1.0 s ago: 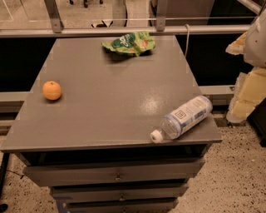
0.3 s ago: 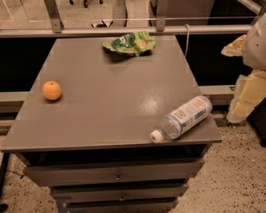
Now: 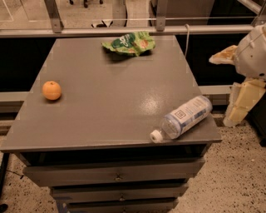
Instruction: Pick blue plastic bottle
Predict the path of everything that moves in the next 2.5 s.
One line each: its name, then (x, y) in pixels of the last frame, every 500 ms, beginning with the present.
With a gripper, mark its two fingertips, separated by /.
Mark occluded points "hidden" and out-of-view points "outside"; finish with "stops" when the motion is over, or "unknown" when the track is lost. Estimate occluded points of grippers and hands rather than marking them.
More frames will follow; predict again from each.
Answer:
clear plastic bottle with blue label: (184, 118) (184, 118) (184, 118) (182, 118) (176, 116) (171, 115)
robot gripper: (210, 61)/(227, 124) (196, 73)/(221, 134) (187, 82)/(211, 140) (181, 89)/(202, 142) (178, 93)/(192, 134) (175, 98)/(183, 126)

